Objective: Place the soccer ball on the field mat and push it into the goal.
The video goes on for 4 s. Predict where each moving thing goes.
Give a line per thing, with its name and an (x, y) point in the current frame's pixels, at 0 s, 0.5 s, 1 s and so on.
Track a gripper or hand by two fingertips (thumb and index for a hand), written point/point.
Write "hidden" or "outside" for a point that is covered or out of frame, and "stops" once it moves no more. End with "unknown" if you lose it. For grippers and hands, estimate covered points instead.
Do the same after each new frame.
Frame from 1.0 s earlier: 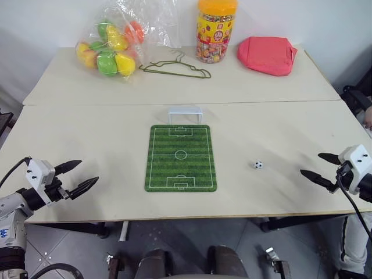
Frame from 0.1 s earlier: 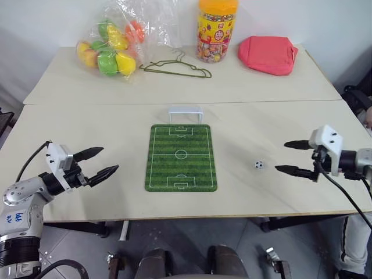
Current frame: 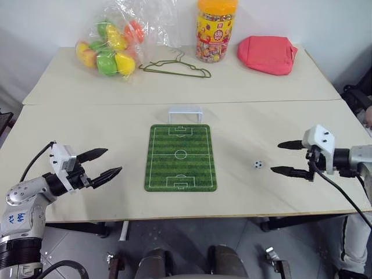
small black and white soccer ball: (258, 164) (258, 164) (238, 165) (188, 170) (182, 175) (178, 180) (177, 179) (177, 178) (169, 128)
left gripper: (108, 149)/(122, 167) (112, 156)/(125, 174) (117, 160)/(129, 180) (125, 164)/(133, 187) (123, 165)/(131, 190) (121, 165)/(131, 191) (122, 164)/(131, 190) (122, 164)/(130, 190) (121, 155)/(131, 180)
right gripper: (277, 145)/(270, 169) (261, 154)/(258, 171) (234, 161)/(233, 171) (184, 166)/(184, 176) (178, 170)/(179, 183) (172, 174)/(174, 189) (170, 182)/(171, 191) (169, 186)/(170, 189) (180, 129)/(180, 131)
human hand: (364, 123)/(369, 128) (364, 123)/(368, 128) (364, 123)/(368, 128) (364, 123)/(368, 128) (360, 121)/(364, 126) (356, 120)/(362, 125) stops

